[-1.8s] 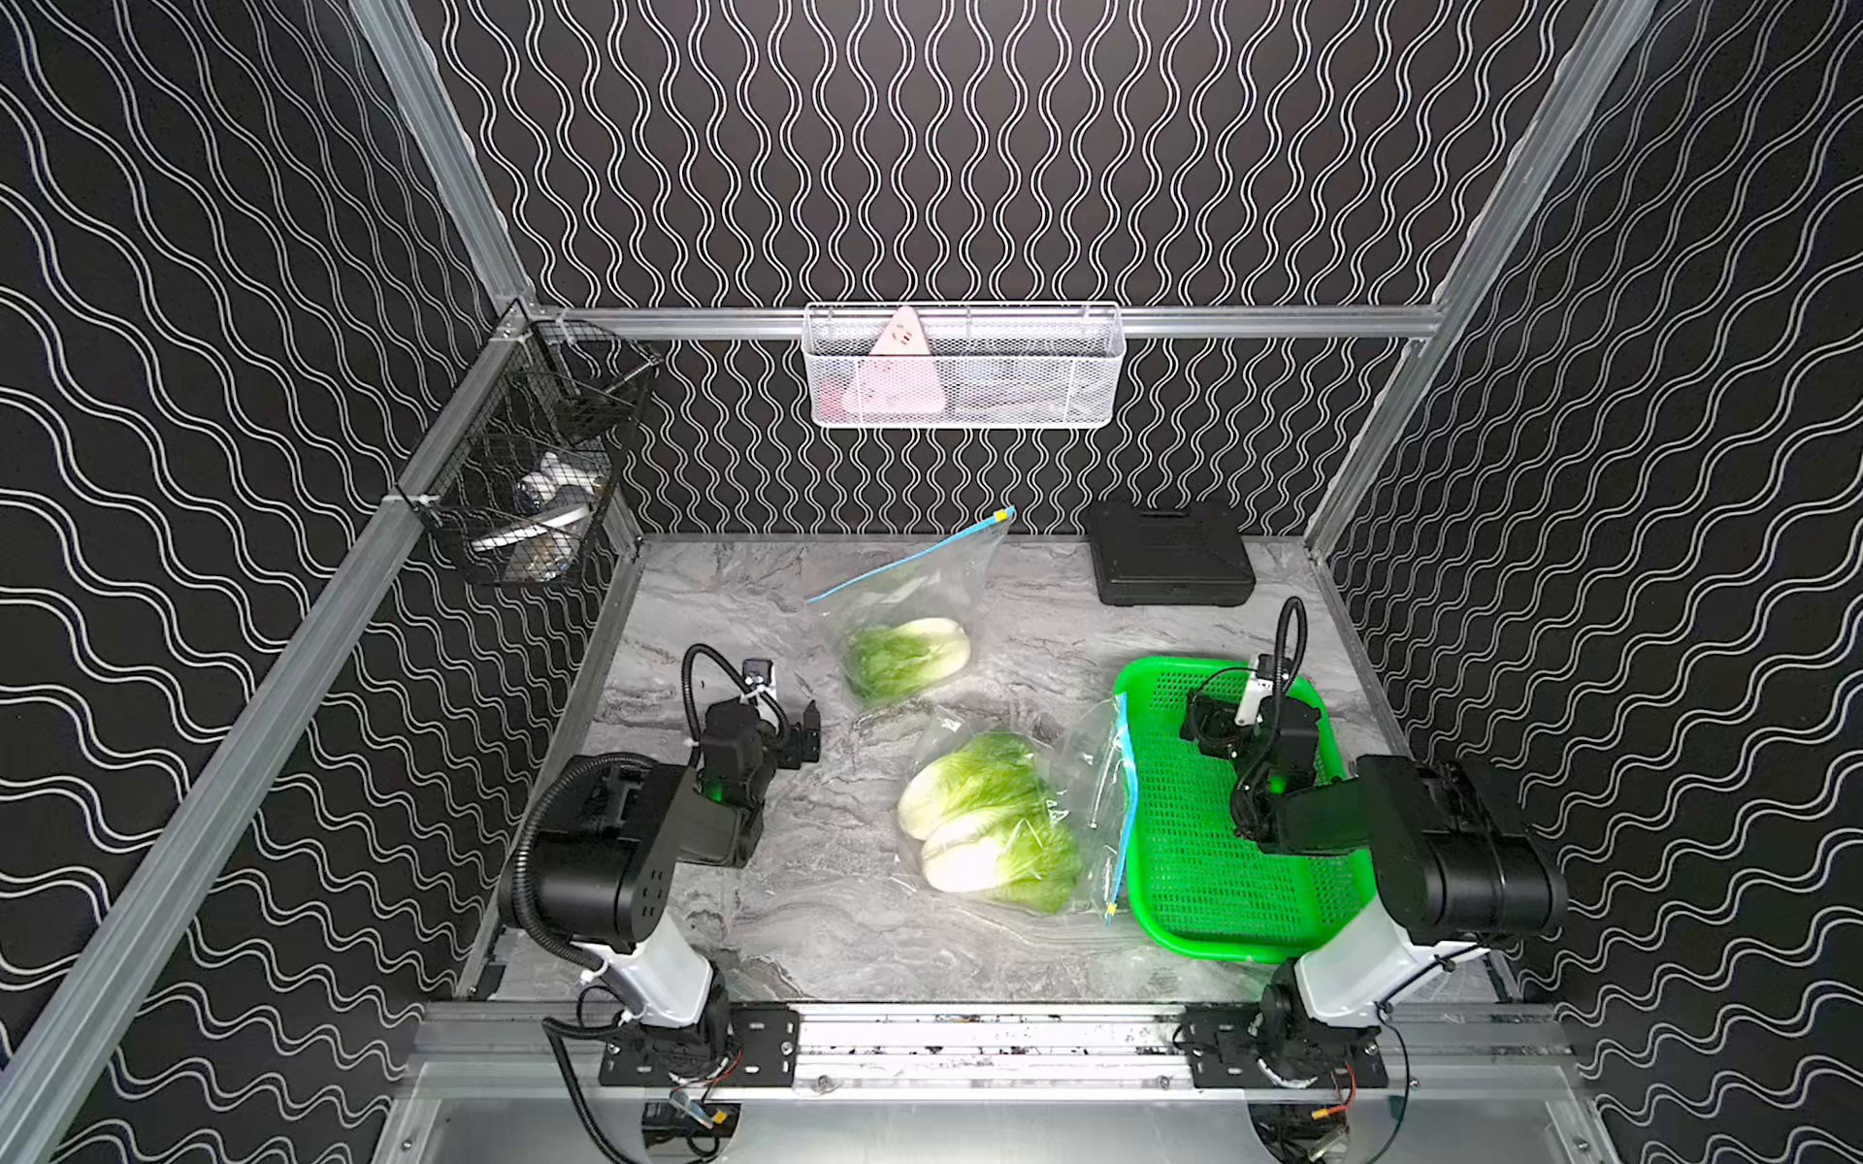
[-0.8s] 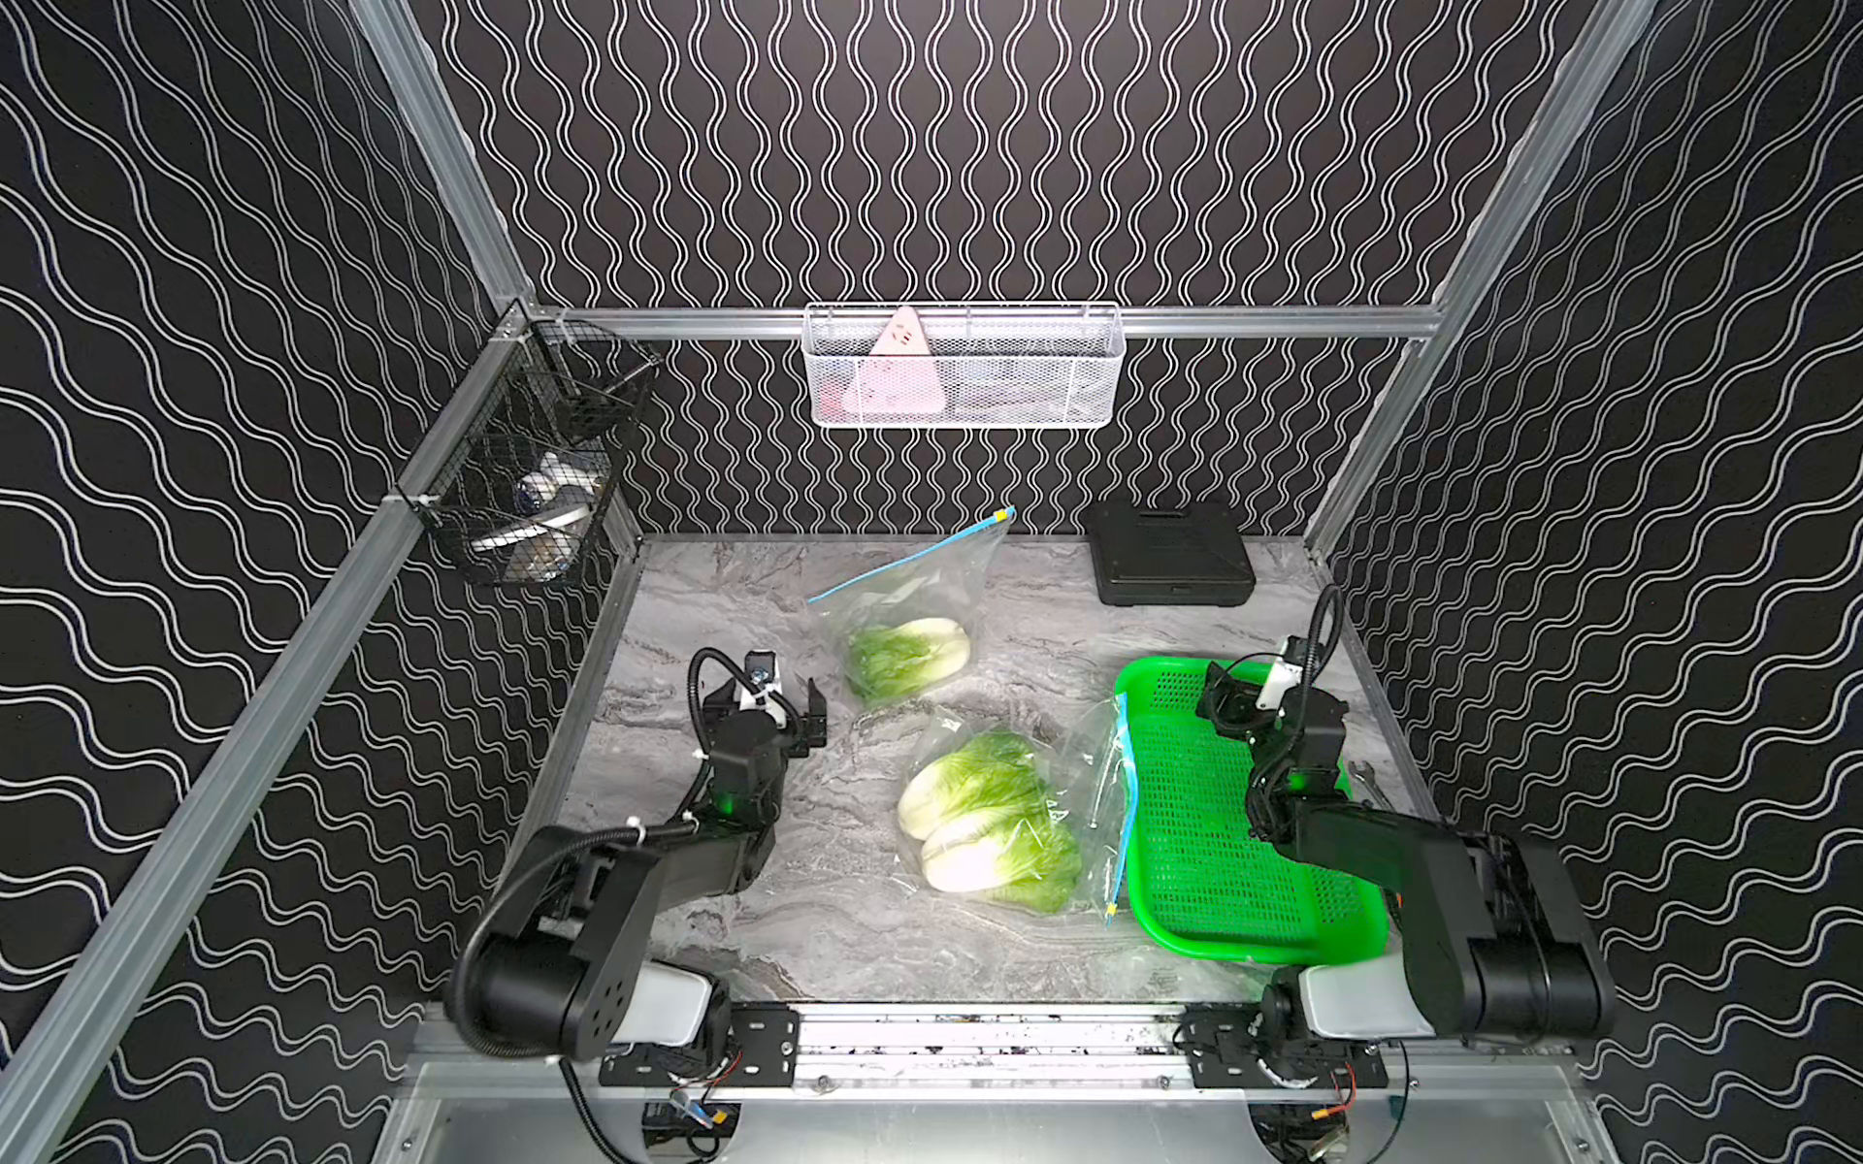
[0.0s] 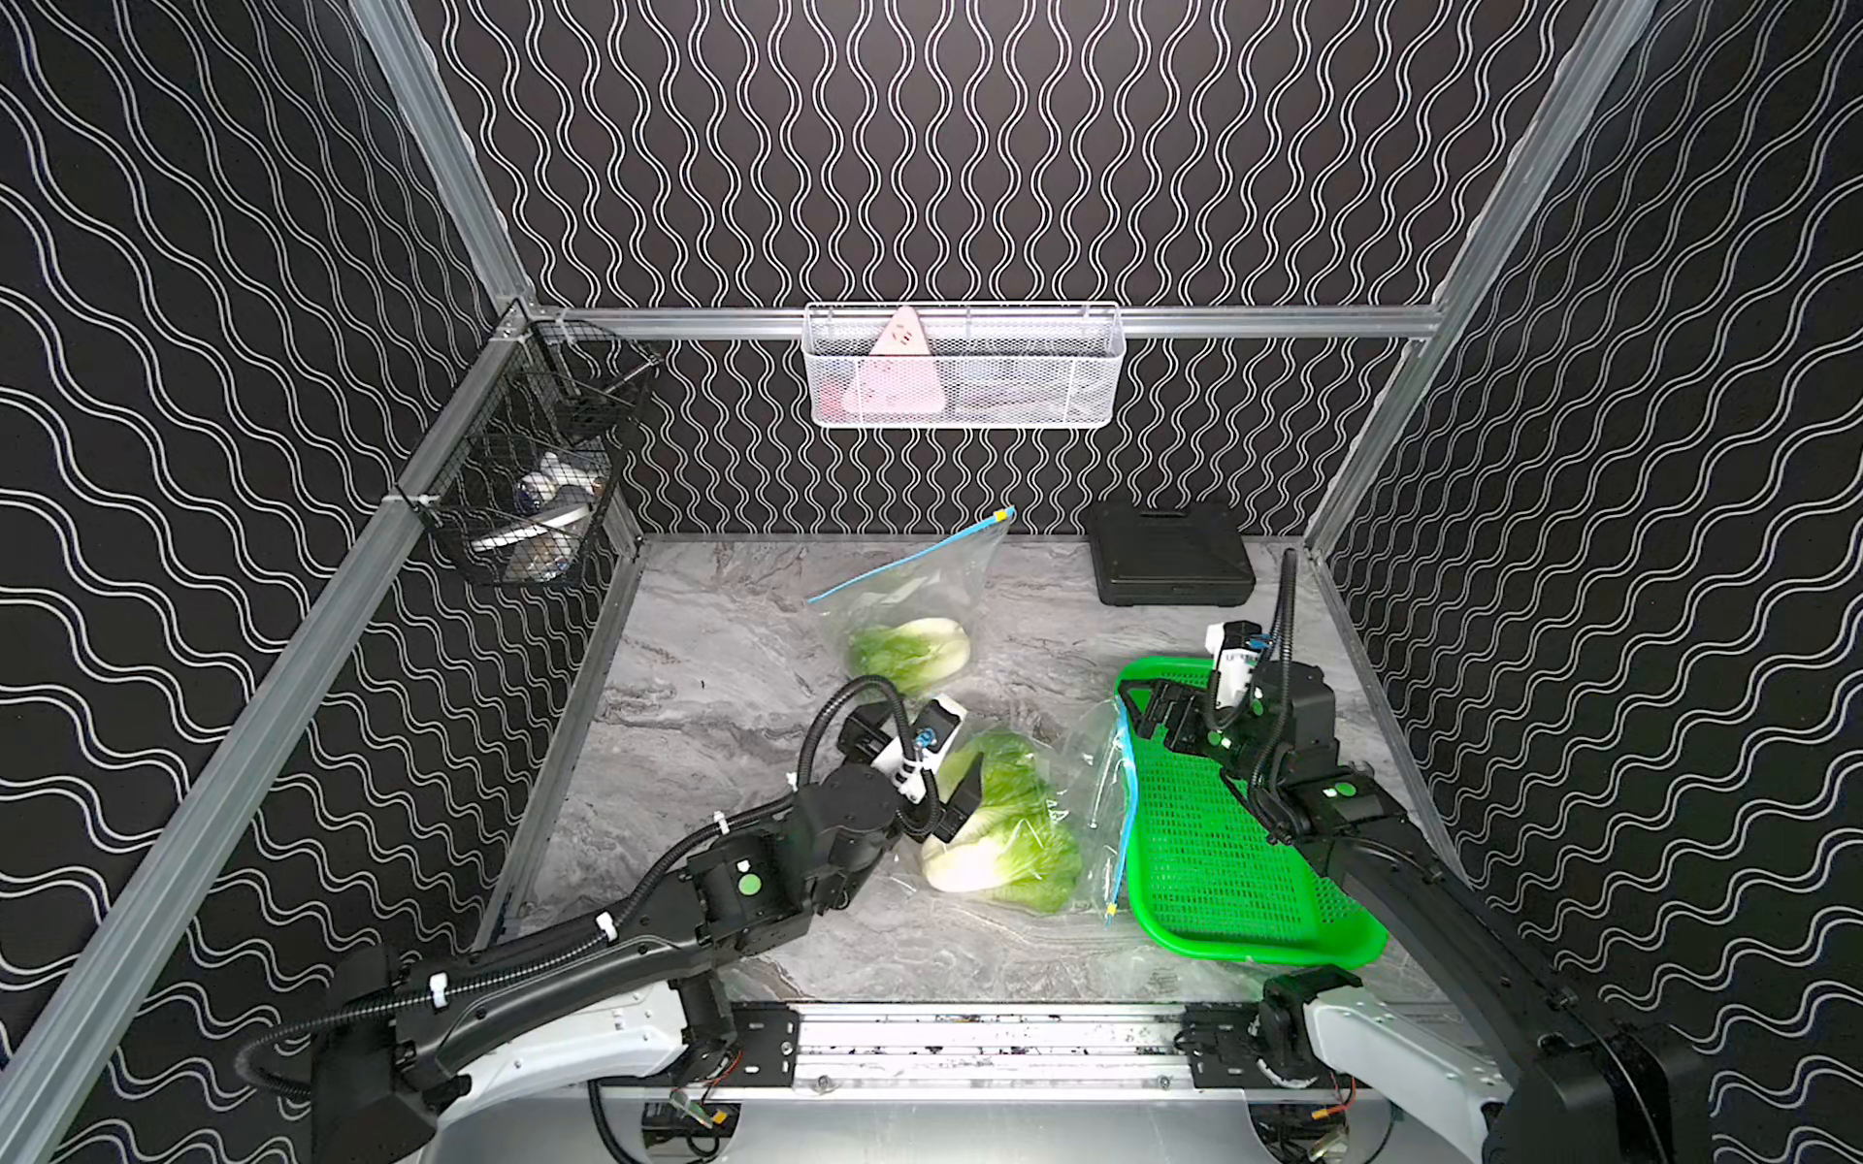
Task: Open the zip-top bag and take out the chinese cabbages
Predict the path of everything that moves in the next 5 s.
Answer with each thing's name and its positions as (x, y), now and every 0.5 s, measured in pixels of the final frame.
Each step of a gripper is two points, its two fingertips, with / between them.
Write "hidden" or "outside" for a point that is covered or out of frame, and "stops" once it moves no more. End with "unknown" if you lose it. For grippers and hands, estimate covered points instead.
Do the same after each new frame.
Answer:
zip-top bag with white label: (1010, 815) (1017, 807) (1019, 785) (1001, 724) (975, 734) (975, 740) (976, 742) (977, 742) (988, 738) (1039, 716) (1041, 746)
chinese cabbage: (972, 786) (977, 778) (982, 761) (981, 723) (957, 740) (953, 744) (953, 745) (956, 745) (968, 738) (1022, 704) (1013, 733)
chinese cabbage: (1004, 856) (1009, 847) (1013, 824) (1009, 755) (996, 762) (996, 762) (996, 762) (997, 762) (999, 763) (1001, 768) (995, 793)
green plastic basket: (1246, 809) (1246, 809) (1238, 800) (1205, 765) stops
robot's left gripper: (904, 699)/(979, 755) (935, 726)/(998, 795) (930, 734)/(999, 796) (907, 659)/(980, 707) (975, 663)/(1019, 718) (993, 698)/(995, 701) (1001, 709)/(1003, 711) (1001, 709)/(1003, 711) (993, 700)/(1011, 724) (898, 627)/(956, 672) (909, 633)/(949, 669)
robot's right gripper: (1124, 685)/(1180, 698) (1104, 701)/(1114, 702) (1075, 652)/(1075, 652) (1034, 621)/(1034, 621) (997, 665)/(997, 665) (1047, 630)/(1089, 635) (1065, 614)/(1096, 647) (1064, 637)/(1096, 669) (1071, 643)/(1072, 644) (1037, 603)/(1037, 603) (1029, 661)/(1029, 661)

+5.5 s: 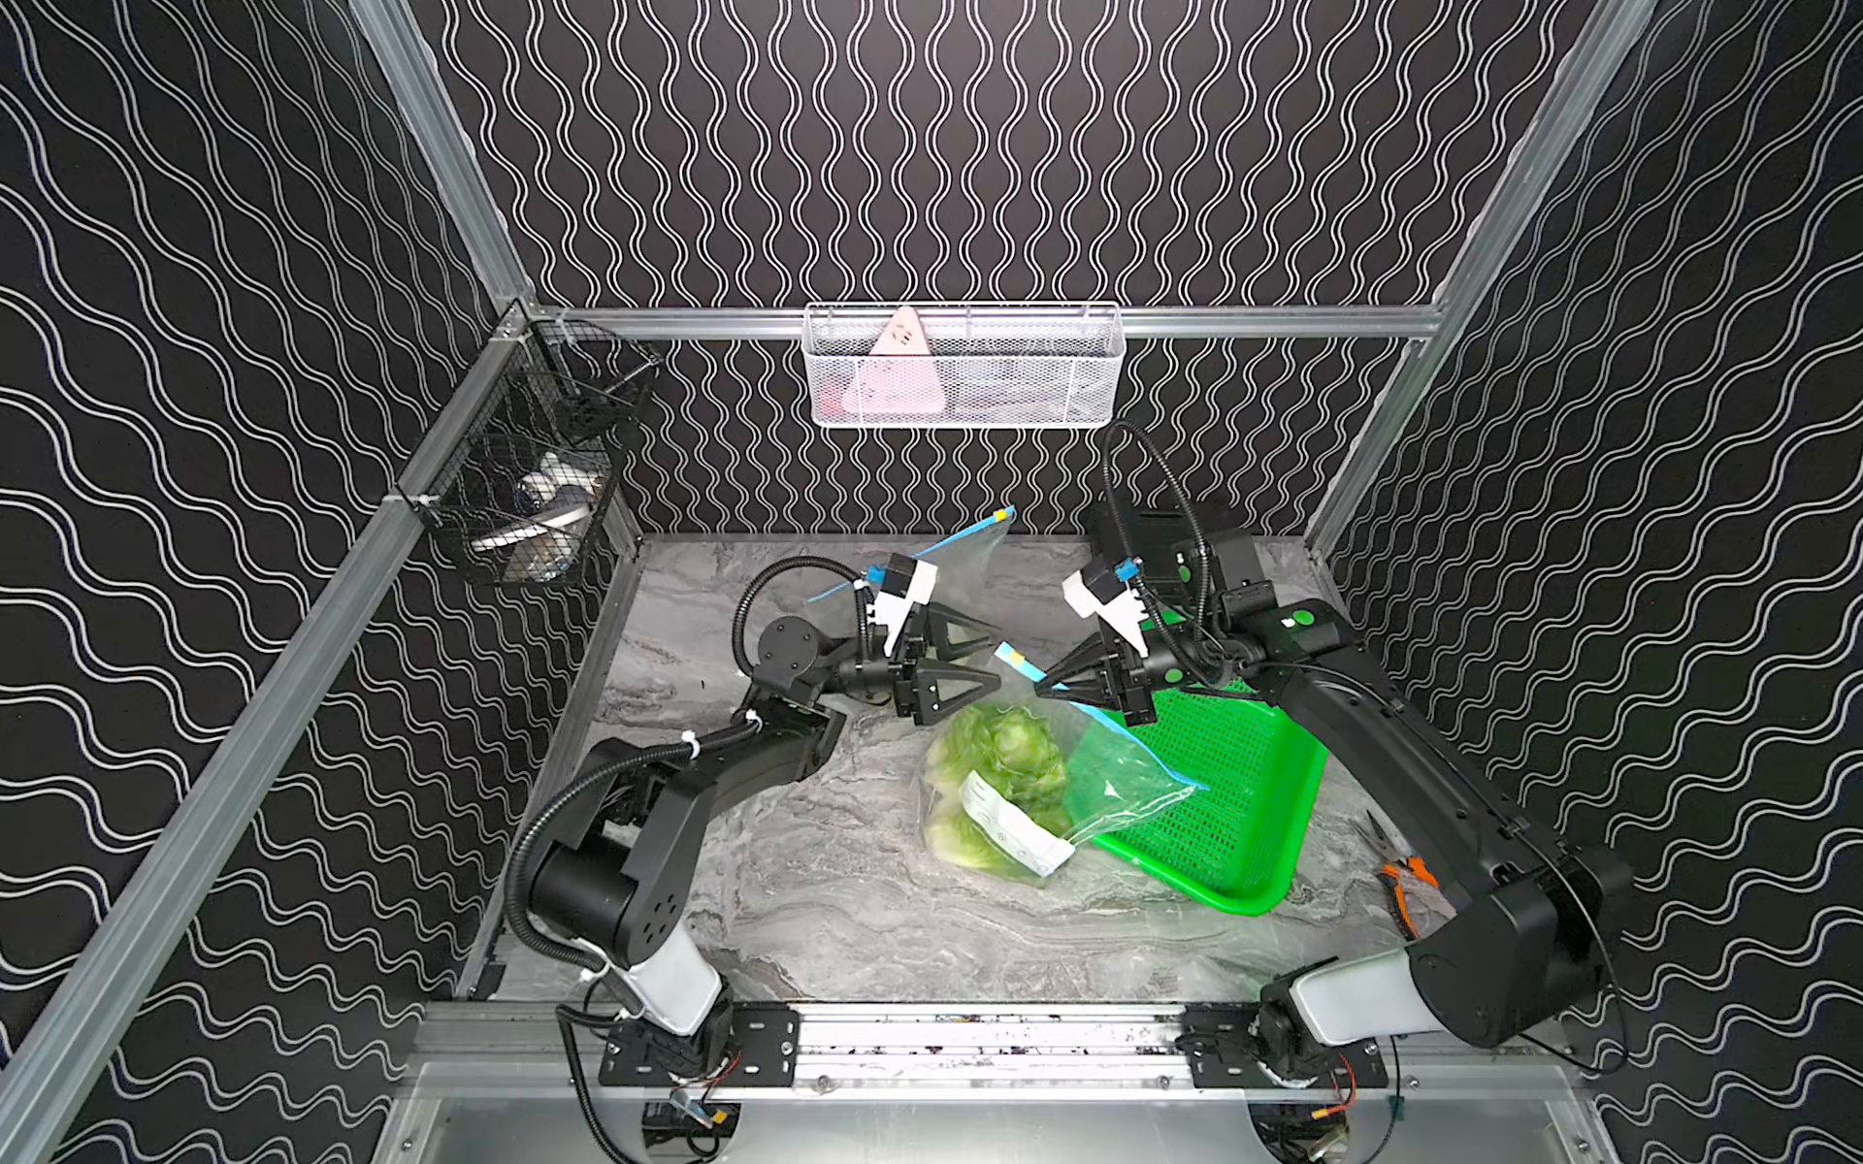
zip-top bag with white label: (1042, 777) (1045, 780) (1036, 800) (1036, 800) (1036, 800) (1033, 800) (1026, 786) (1006, 755) (971, 716) (954, 701) (966, 715)
chinese cabbage: (1004, 762) (1007, 765) (998, 783) (997, 783) (996, 783) (996, 783) (990, 772) (977, 742) (949, 702) (927, 690) (944, 707)
chinese cabbage: (990, 818) (996, 824) (998, 844) (998, 844) (998, 844) (998, 844) (995, 837) (979, 802) (945, 758) (926, 750) (946, 763)
robot's left gripper: (1001, 637)/(998, 683) (1018, 684)/(1017, 688) (1020, 715)/(1020, 717) (1016, 718)/(1016, 720) (1017, 710)/(1017, 712) (1014, 711)/(1014, 713) (1000, 694)/(1000, 697) (969, 662)/(970, 664) (925, 604)/(926, 606) (907, 591)/(908, 593) (938, 630)/(939, 632)
robot's right gripper: (1037, 687)/(1037, 687) (1038, 694)/(1038, 693) (1044, 687)/(1046, 658) (1017, 699)/(1017, 672) (1004, 707)/(1003, 695) (1006, 700)/(1006, 699) (1015, 697)/(1015, 694) (1046, 692)/(1046, 689) (1068, 694)/(1069, 692) (1086, 700)/(1087, 698) (1079, 711)/(1080, 708)

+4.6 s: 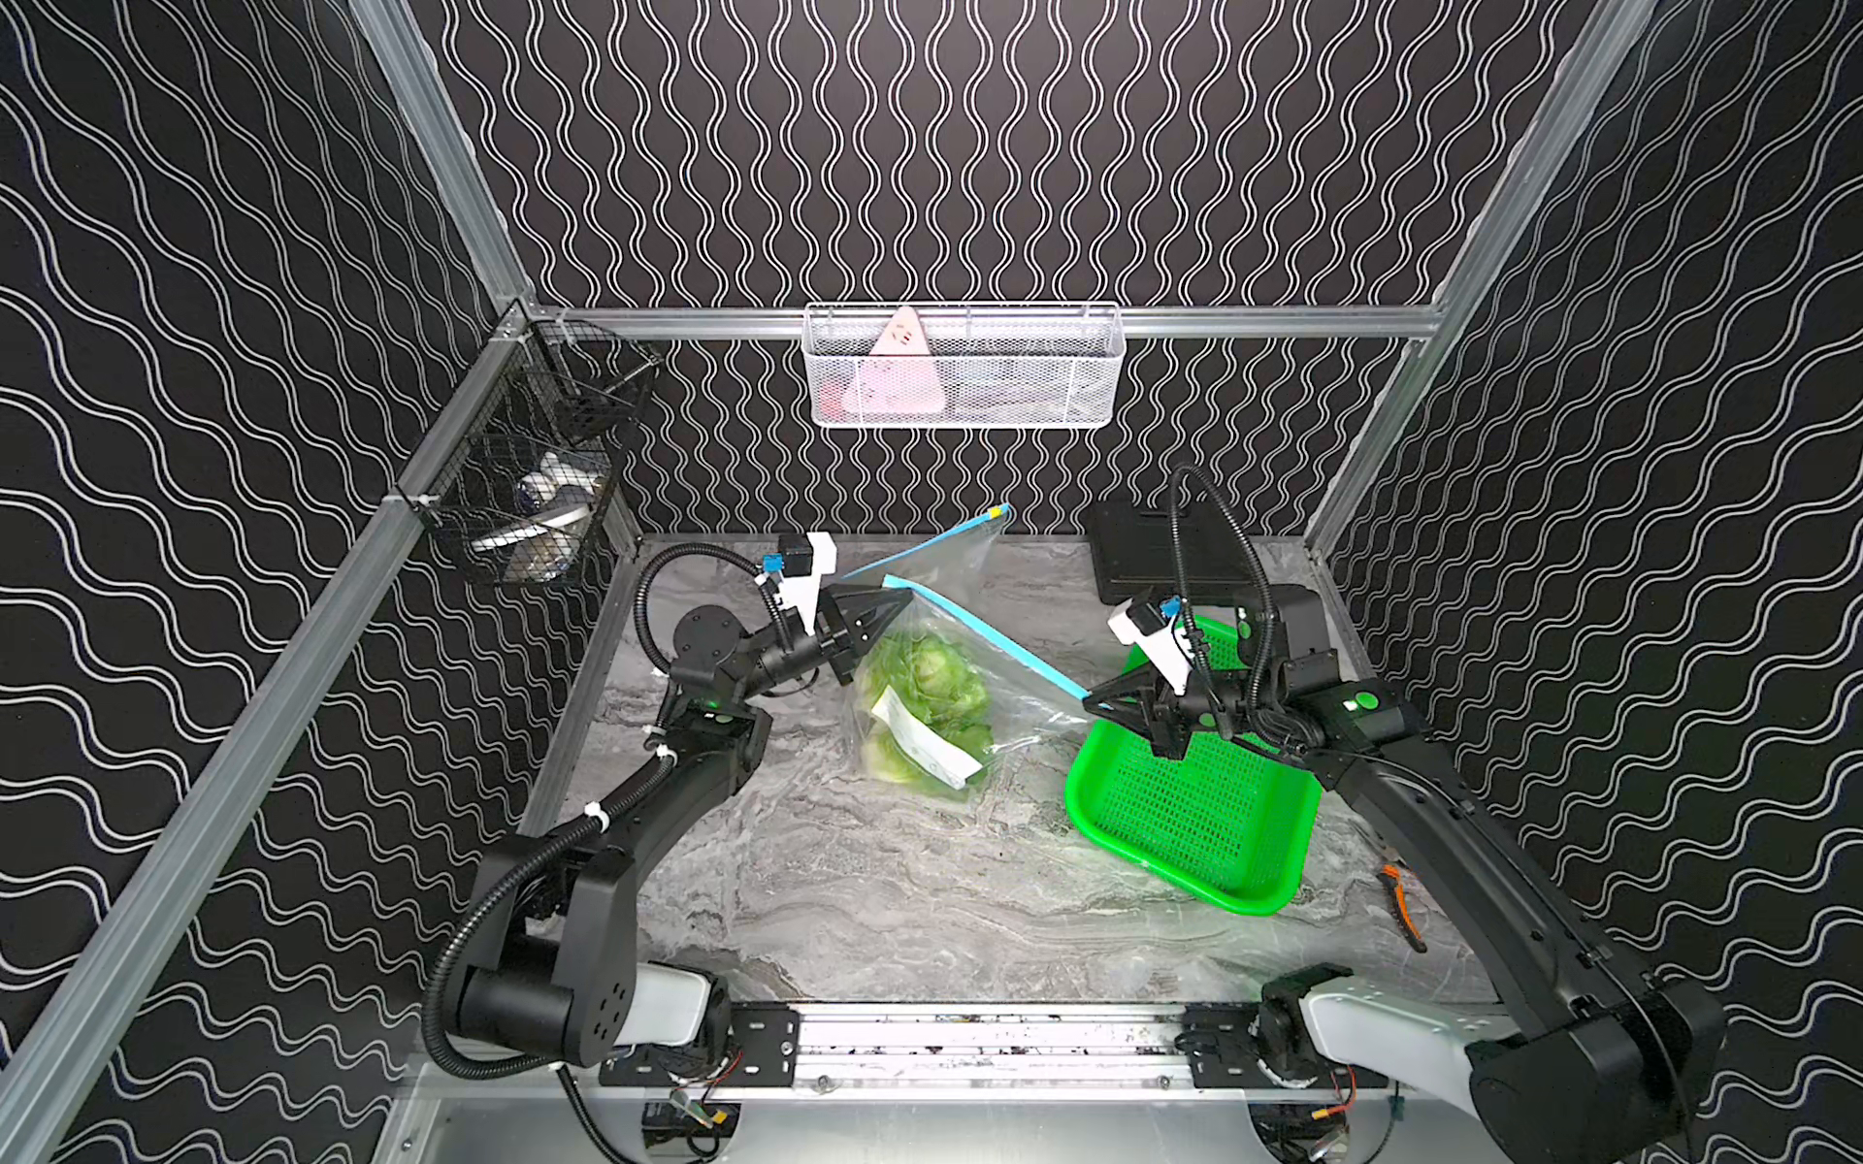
zip-top bag with white label: (955, 698) (969, 719) (984, 727) (987, 727) (984, 722) (979, 723) (974, 724) (974, 718) (970, 706) (917, 696) (929, 734)
chinese cabbage: (926, 687) (949, 712) (955, 719) (955, 719) (961, 713) (959, 724) (958, 735) (963, 725) (965, 711) (914, 701) (924, 735)
chinese cabbage: (926, 745) (951, 768) (958, 774) (958, 774) (961, 771) (958, 775) (956, 778) (955, 776) (948, 762) (890, 740) (900, 778)
robot's left gripper: (908, 591)/(908, 592) (941, 638)/(942, 640) (944, 644)/(945, 646) (945, 647)/(945, 649) (929, 599)/(963, 651) (910, 648)/(983, 657) (946, 677)/(1014, 678) (961, 667)/(964, 667) (949, 645)/(952, 646) (903, 591)/(906, 592) (944, 684)/(946, 685)
robot's right gripper: (1087, 702)/(1088, 699) (1075, 713)/(1076, 711) (1086, 704)/(1102, 673) (1032, 675)/(1052, 647) (1033, 670)/(1033, 670) (1027, 659)/(1027, 659) (1009, 656)/(1009, 656) (1035, 644)/(1035, 644) (1088, 666)/(1088, 666) (964, 661)/(965, 661) (1040, 696)/(1058, 699)

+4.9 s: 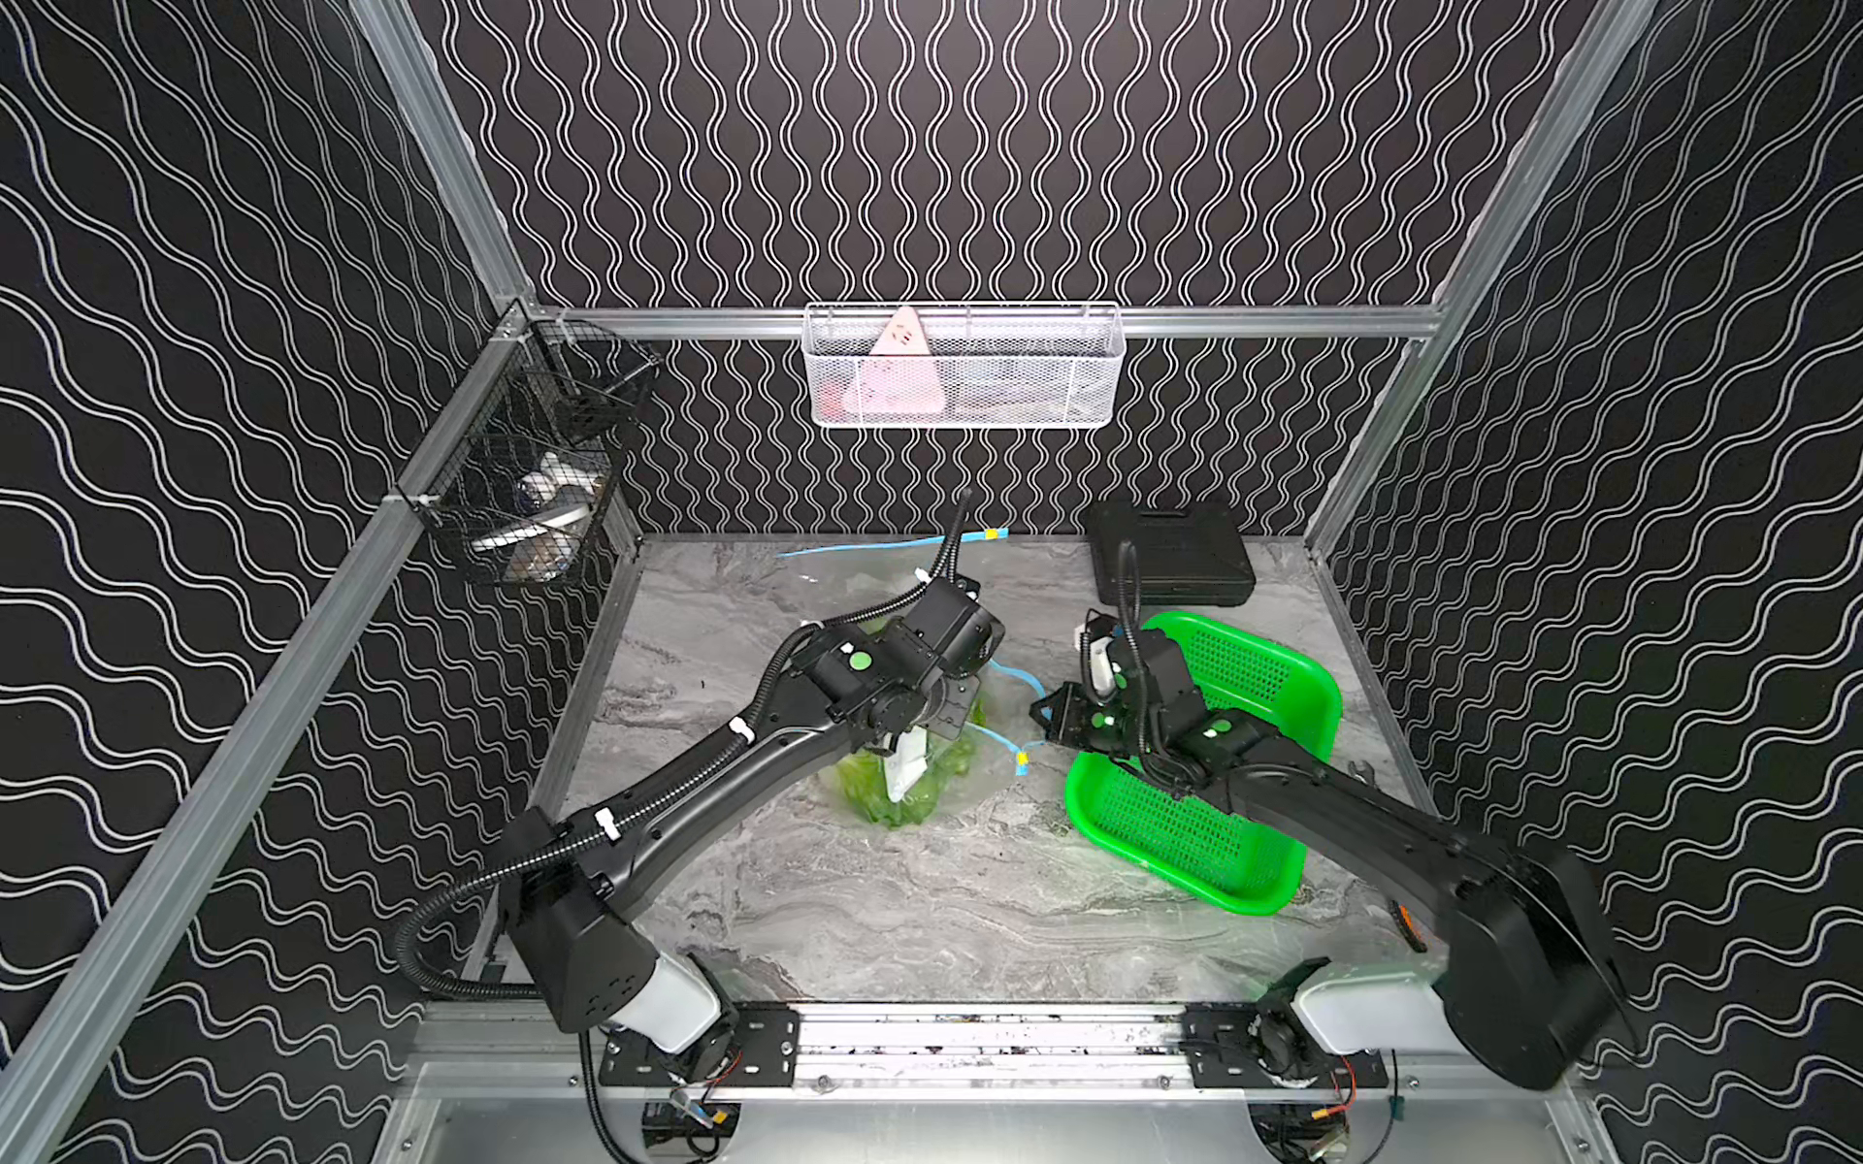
chinese cabbage: (923, 733) (927, 740) (929, 742) (927, 742) (939, 722) (950, 701) (949, 708) (951, 713) (972, 697) (1014, 665) (1097, 620)
robot's left gripper: (935, 684)/(938, 685) (963, 683)/(966, 684) (974, 683)/(977, 684) (982, 689)/(985, 689) (916, 671)/(998, 685) (787, 746)/(854, 715) (822, 762)/(858, 725) (847, 753)/(848, 751) (813, 747)/(814, 745) (779, 755)/(780, 753) (776, 758)/(777, 757)
robot's right gripper: (1031, 709)/(1034, 710) (1012, 678)/(1026, 681) (971, 712)/(985, 719) (946, 729)/(960, 741) (974, 712)/(975, 713) (977, 712)/(977, 712) (983, 725)/(984, 725) (981, 719)/(982, 719) (1002, 708)/(1003, 708) (1050, 670)/(1050, 670) (1100, 615)/(1102, 615)

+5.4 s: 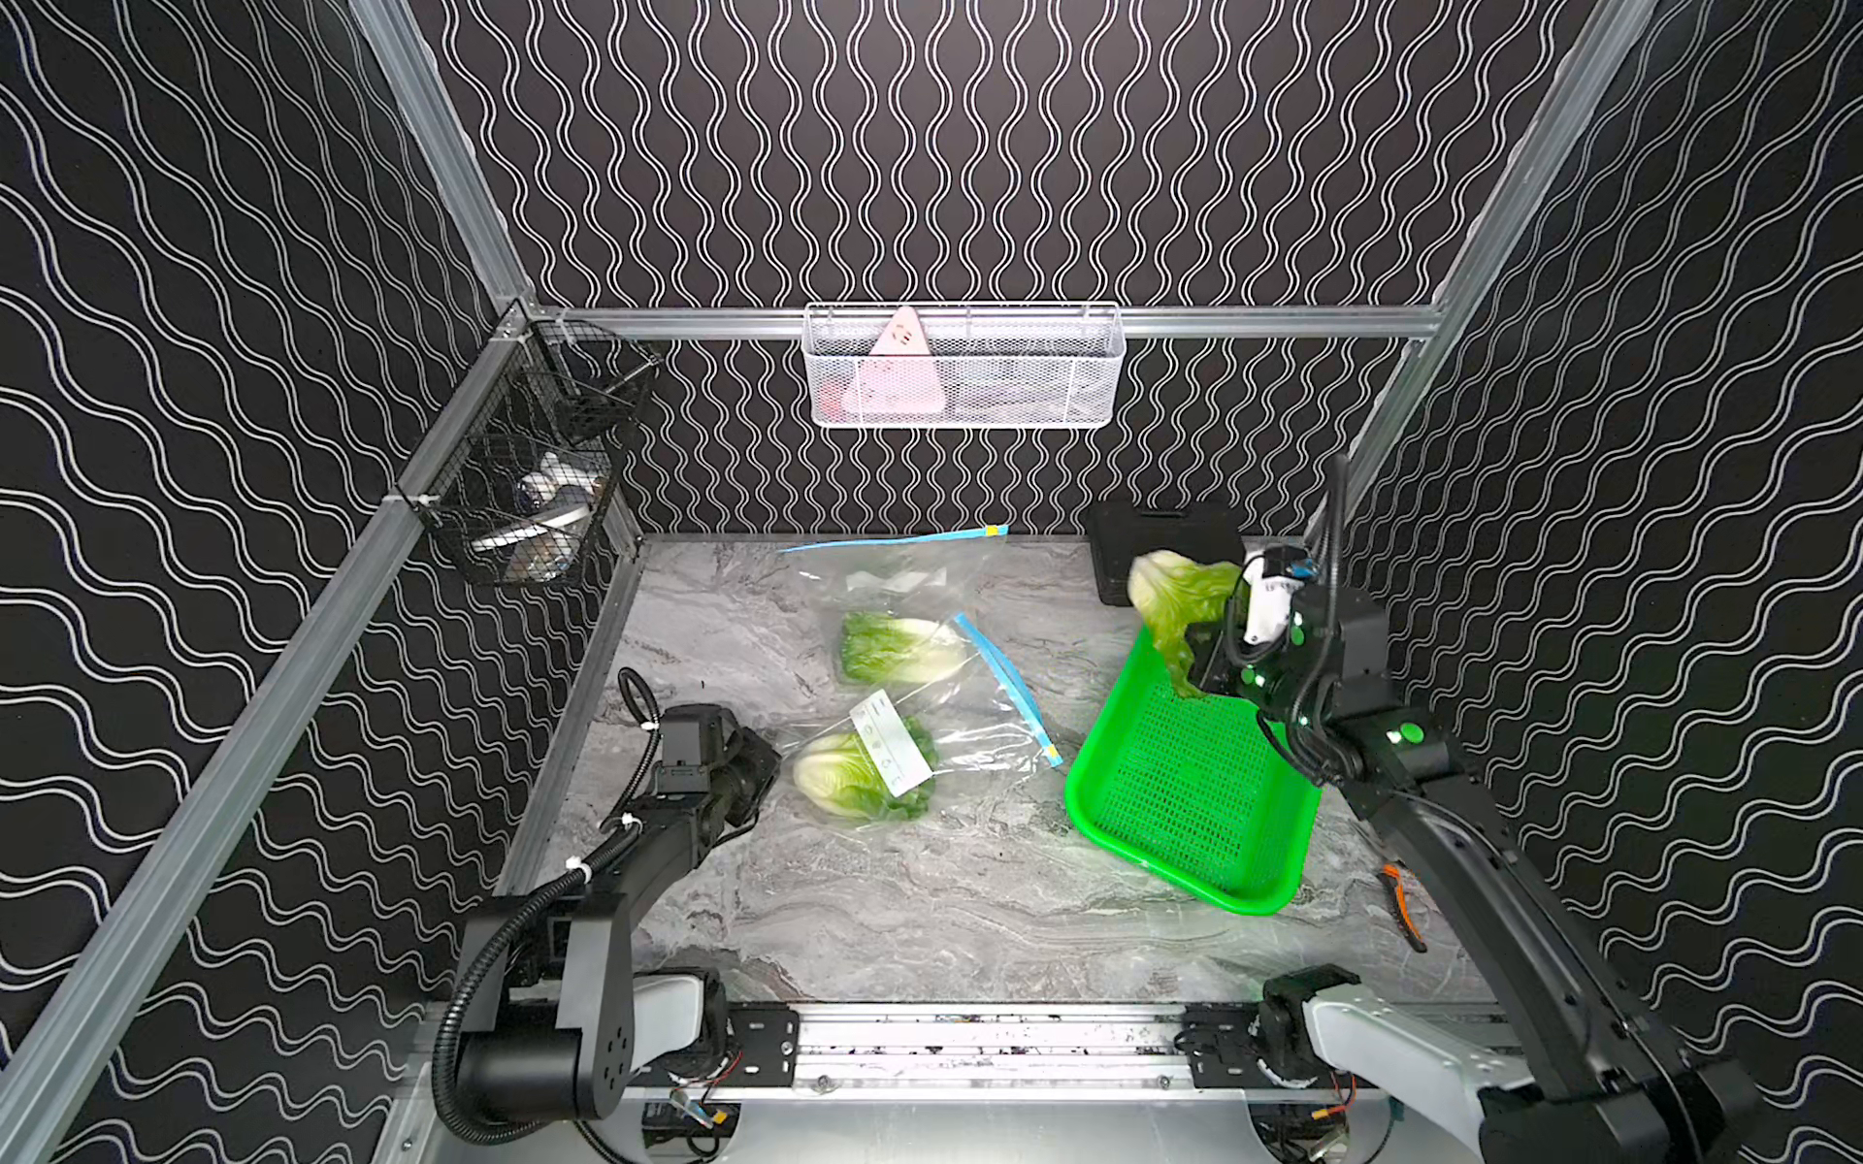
zip-top bag with white label: (917, 730) (917, 730) (917, 730) (917, 730) (917, 730) (916, 731) (914, 736) (903, 760) (900, 774) (909, 751) (911, 739)
chinese cabbage: (1188, 611) (1182, 690) (1144, 663) (1150, 674) stops
chinese cabbage: (865, 774) (865, 774) (865, 774) (865, 774) (865, 774) (864, 775) (862, 777) (858, 786) (859, 790) (924, 746) (995, 687)
green plastic basket: (1202, 762) (1202, 762) (1176, 713) stops
robot's right gripper: (1190, 629)/(1192, 630) (1177, 691)/(1178, 691) (1126, 669)/(1127, 670) (1128, 654)/(1170, 664) (1087, 627)/(1119, 630) (1014, 655)/(1018, 655) (953, 718)/(962, 718) (909, 752)/(925, 749) (894, 775)/(904, 772) (966, 728)/(967, 728) (1040, 678)/(1042, 677)

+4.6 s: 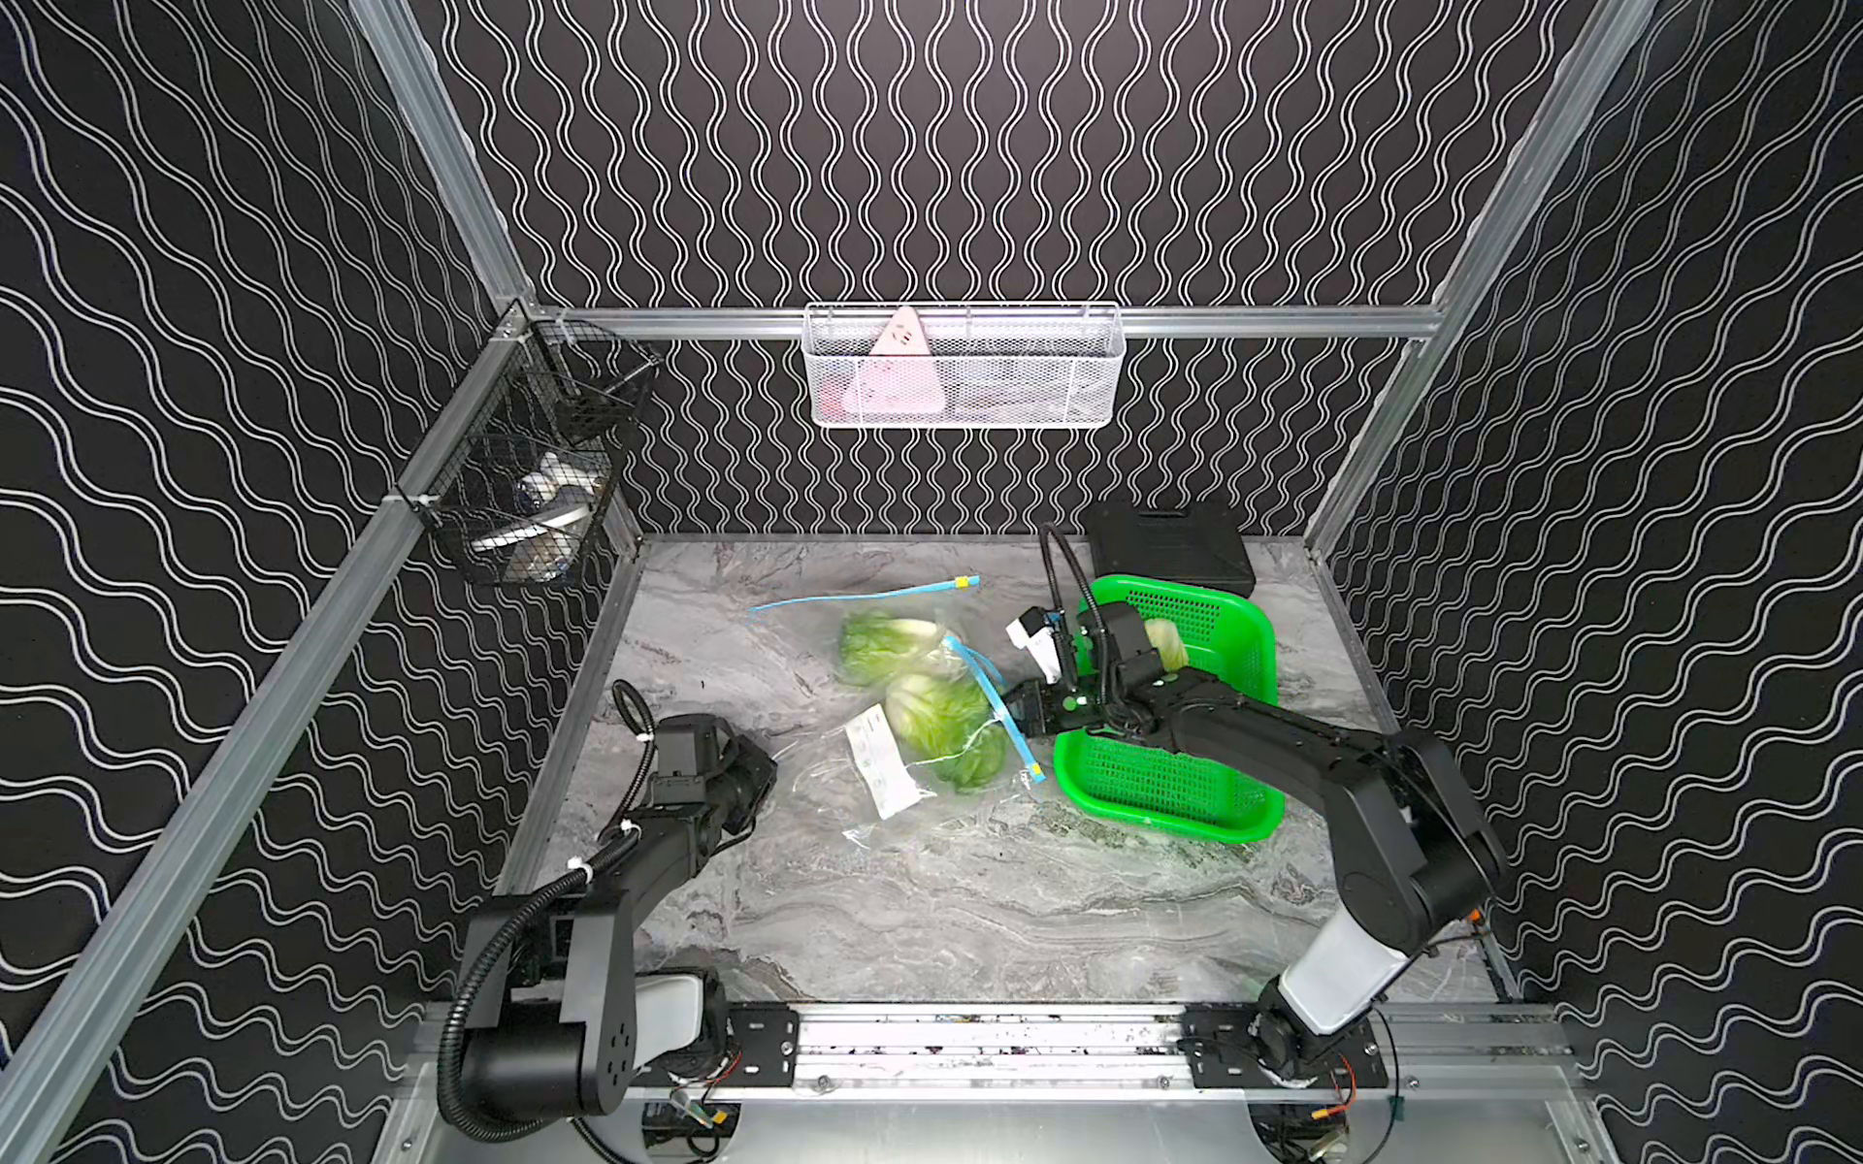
zip-top bag with white label: (911, 742) (911, 738) (914, 741) (917, 745) (915, 746) (897, 755) (814, 771) (776, 781) stops
chinese cabbage: (946, 730) (1012, 672) (1087, 615) (1161, 621) (1217, 659) stops
robot's left gripper: (773, 765)/(774, 764) (774, 766)/(775, 764) (770, 766)/(771, 765) (772, 769)/(773, 767) (770, 765)/(771, 763) (754, 760)/(755, 758) (680, 748)/(680, 746) (627, 756)/(636, 699) (624, 762)/(653, 693) (665, 746)/(710, 687) (691, 668)/(750, 628)
robot's right gripper: (987, 714)/(988, 714) (1053, 671)/(1054, 671) (1111, 623)/(1113, 622) (1219, 640)/(1222, 641) (1261, 676)/(1263, 676) (1253, 655)/(1298, 671) (1217, 630)/(1268, 649) (1075, 633)/(1120, 631) (1000, 600)/(1029, 574) (969, 580)/(975, 567) (982, 580)/(982, 579)

